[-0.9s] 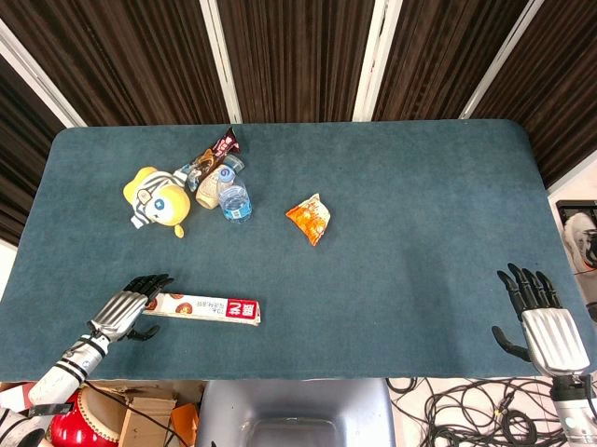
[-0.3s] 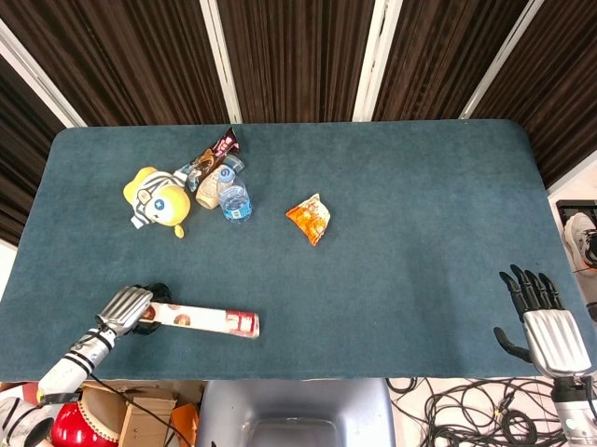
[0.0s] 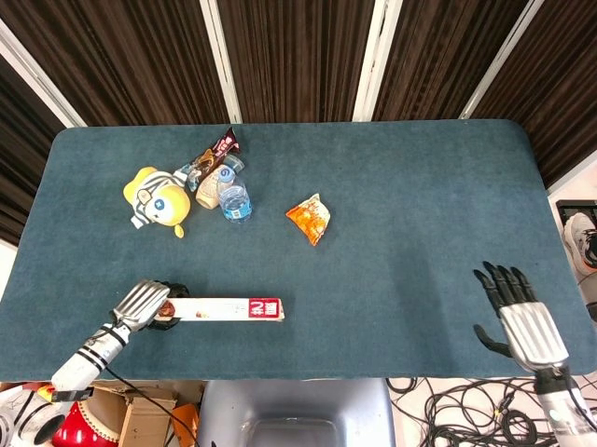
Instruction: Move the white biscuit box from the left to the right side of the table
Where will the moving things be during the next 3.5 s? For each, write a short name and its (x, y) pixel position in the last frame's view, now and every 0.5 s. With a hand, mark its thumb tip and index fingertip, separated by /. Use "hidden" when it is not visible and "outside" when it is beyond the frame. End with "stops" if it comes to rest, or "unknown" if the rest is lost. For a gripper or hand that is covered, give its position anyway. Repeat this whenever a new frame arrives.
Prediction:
white biscuit box: (219, 309) (254, 295) (259, 290) (261, 292) (260, 297) (304, 268) (384, 263) (399, 270)
left robot hand: (178, 319)/(188, 295) (213, 309)/(221, 283) (218, 304)/(226, 278) (222, 307)/(229, 281) (223, 310)/(233, 284) (205, 305)/(206, 241) (137, 295)/(130, 238) (131, 304)/(126, 247)
right robot hand: (475, 325)/(474, 270) (377, 300)/(358, 246) (322, 305)/(300, 253) (305, 301)/(285, 262) (305, 305)/(294, 277) (353, 280)/(344, 253) (426, 282)/(422, 252) (447, 299)/(443, 245)

